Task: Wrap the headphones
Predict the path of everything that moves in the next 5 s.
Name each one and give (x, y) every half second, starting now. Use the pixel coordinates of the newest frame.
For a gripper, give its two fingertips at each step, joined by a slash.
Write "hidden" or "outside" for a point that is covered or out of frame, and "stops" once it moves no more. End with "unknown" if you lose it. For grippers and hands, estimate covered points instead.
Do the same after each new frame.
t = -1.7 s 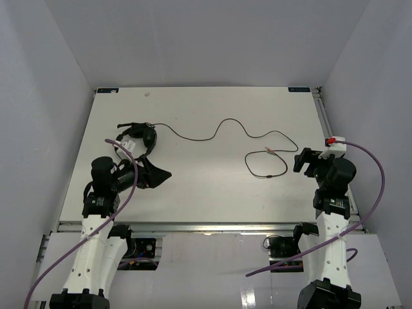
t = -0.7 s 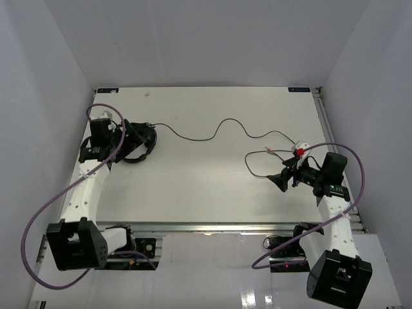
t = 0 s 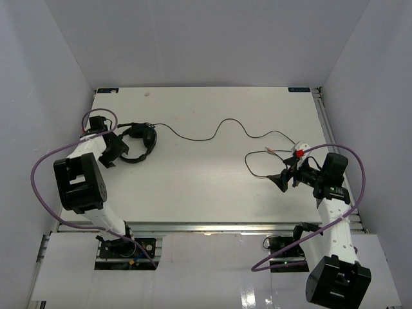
black headphones: (136, 140) (147, 136) (158, 132) (189, 131) (204, 135) (202, 131) (198, 115) (192, 95) (189, 94) (194, 118) (203, 145)
thin black headphone cable: (244, 143) (245, 143) (245, 143) (250, 144) (254, 145) (254, 145) (251, 142) (243, 135) (243, 137) (242, 145) (239, 151)
robot's left gripper: (114, 165)/(126, 154) (119, 159)/(124, 155) (127, 154)/(128, 153) (166, 139)/(167, 139) (181, 144)/(182, 144) (181, 144)/(182, 143) (177, 128)/(178, 127) (173, 114)/(174, 113) (169, 110)/(170, 109) (170, 131)/(172, 130) (180, 150)/(182, 150)
robot's right gripper: (269, 176)/(283, 161) (269, 176)/(283, 161) (264, 184)/(273, 166) (239, 169)/(244, 149) (216, 154)/(219, 135) (200, 162)/(201, 141) (204, 172)/(204, 170) (224, 161)/(224, 161) (237, 135)/(237, 135) (221, 120)/(221, 120) (218, 112)/(218, 110)

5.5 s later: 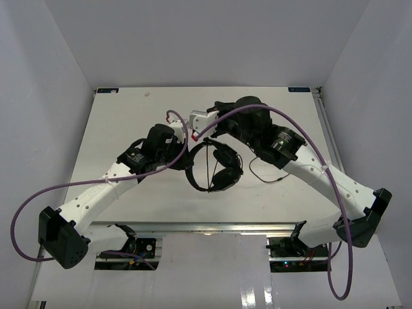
black headphones: (216, 166) (221, 175) (217, 175) (217, 172) (217, 173) (215, 177) (218, 175) (218, 171) (216, 163) (216, 154) (219, 154)
thin black headphone cable: (245, 154) (253, 167) (253, 168) (253, 167) (250, 164) (240, 157) (239, 156) (239, 156) (243, 158) (248, 166) (243, 164)
robot's left gripper: (192, 163)/(193, 163) (197, 170)/(199, 170) (191, 171)/(192, 171) (192, 165)/(193, 166) (193, 167)/(195, 168) (190, 174)/(192, 174) (188, 175)/(190, 176) (196, 166)/(197, 167) (187, 153)/(189, 153) (188, 148)/(189, 148) (192, 145)/(193, 145)
robot's right gripper: (215, 106)/(216, 102) (213, 107)/(214, 105) (238, 137)/(242, 115) (214, 174)/(211, 158) (199, 166)/(199, 165) (213, 118)/(213, 118) (222, 119)/(222, 119) (213, 106)/(213, 106) (225, 127)/(225, 127) (234, 151)/(234, 151) (226, 142)/(226, 142)

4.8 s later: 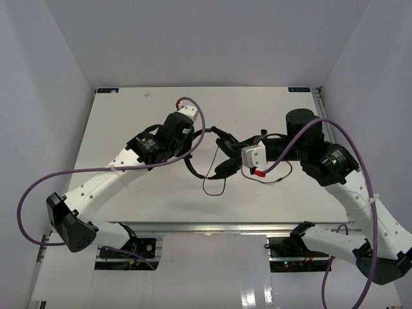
black headphones: (216, 154) (223, 154) (230, 154) (228, 155) (226, 153) (226, 153) (225, 157) (226, 161) (228, 164) (233, 163) (236, 162)
thin black headphone cable: (242, 166) (244, 162) (245, 158) (244, 160) (245, 161) (246, 161) (246, 158) stops
robot's left gripper: (188, 148)/(190, 148) (196, 148)/(198, 149) (204, 151)/(205, 151) (202, 151)/(203, 152) (200, 148)/(202, 149) (200, 148)/(201, 149) (199, 151)/(201, 151) (199, 157)/(201, 157) (200, 163)/(201, 164) (206, 160)/(208, 160) (210, 158)/(211, 158)
robot's right gripper: (231, 147)/(231, 147) (226, 129)/(226, 129) (227, 118)/(227, 118) (224, 127)/(224, 127) (227, 135)/(227, 134) (227, 136)/(227, 136) (226, 120)/(226, 120) (225, 109)/(225, 109) (222, 103)/(222, 103) (218, 107)/(218, 107) (217, 116)/(217, 116)

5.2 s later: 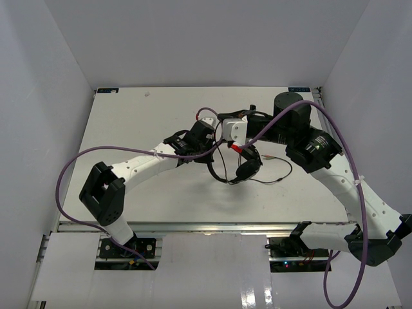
black headphones: (237, 161) (241, 158) (238, 164) (234, 170) (233, 172) (235, 174) (235, 176) (234, 178) (234, 173) (234, 167) (235, 156)
thin black headphone cable: (245, 156) (245, 157) (244, 154) (243, 152) (244, 150) (246, 149) (249, 150) (251, 151) (252, 154) (251, 158) (250, 158)
robot's left gripper: (211, 159)/(212, 159) (215, 155)/(216, 155) (213, 161)/(214, 161) (208, 169)/(210, 169) (209, 169)/(210, 169) (210, 168)/(211, 169) (212, 168)/(213, 169) (211, 168)/(212, 169) (208, 170)/(209, 170) (209, 159)/(210, 159) (204, 152)/(206, 152)
robot's right gripper: (217, 116)/(217, 116) (215, 119)/(215, 119) (215, 110)/(215, 110) (216, 100)/(216, 100) (222, 86)/(222, 86) (233, 81)/(233, 81) (245, 80)/(245, 80) (250, 90)/(250, 90) (257, 94)/(257, 94) (254, 119)/(254, 119) (246, 135)/(246, 134)

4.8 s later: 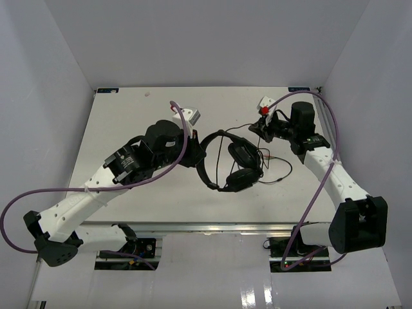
black headphones: (232, 162) (239, 150) (243, 135) (247, 128) (247, 123) (244, 118) (241, 110) (238, 97) (232, 87) (220, 97) (215, 110)
thin black headphone cable: (250, 159) (251, 158) (251, 150) (251, 146) (250, 144) (248, 142) (246, 137) (243, 130) (237, 126) (233, 132) (233, 142)
robot's left gripper: (204, 153)/(206, 154) (209, 145)/(210, 146) (211, 134)/(213, 134) (212, 129)/(214, 129) (212, 124)/(213, 124) (209, 121)/(211, 121) (205, 115)/(206, 115) (204, 105)/(205, 104) (197, 97)/(199, 96) (187, 105)/(189, 105) (184, 119)/(186, 119)
robot's right gripper: (249, 127)/(249, 127) (242, 141)/(242, 141) (238, 148)/(238, 148) (234, 151)/(234, 150) (231, 153)/(232, 152) (227, 162)/(227, 161) (228, 169)/(227, 166) (230, 184)/(229, 181) (232, 198)/(231, 196) (239, 198)/(238, 198) (243, 171)/(243, 171)

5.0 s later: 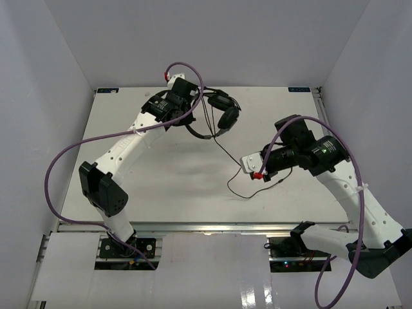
black headphones: (215, 111) (209, 142) (213, 154) (220, 164) (226, 166) (229, 167) (228, 166) (230, 162) (233, 164) (237, 163) (241, 150)
thin black headphone cable: (233, 142) (234, 155) (234, 159) (237, 162) (239, 162) (241, 163) (241, 162) (242, 162) (244, 163) (246, 163) (245, 159)
robot's left gripper: (184, 119)/(186, 119) (185, 145)/(186, 145) (188, 153)/(189, 153) (196, 159)/(197, 159) (201, 159)/(202, 159) (204, 158)/(205, 159) (203, 156)/(204, 157) (205, 153)/(207, 154) (209, 155)/(210, 155) (213, 153)/(214, 154) (215, 145)/(216, 145)
robot's right gripper: (243, 171)/(243, 171) (239, 134)/(239, 134) (234, 121)/(234, 121) (227, 119)/(227, 119) (222, 116)/(222, 116) (226, 120)/(226, 120) (233, 127)/(233, 126) (233, 134)/(233, 133) (230, 131)/(231, 130) (227, 138)/(227, 136) (221, 146)/(222, 143)

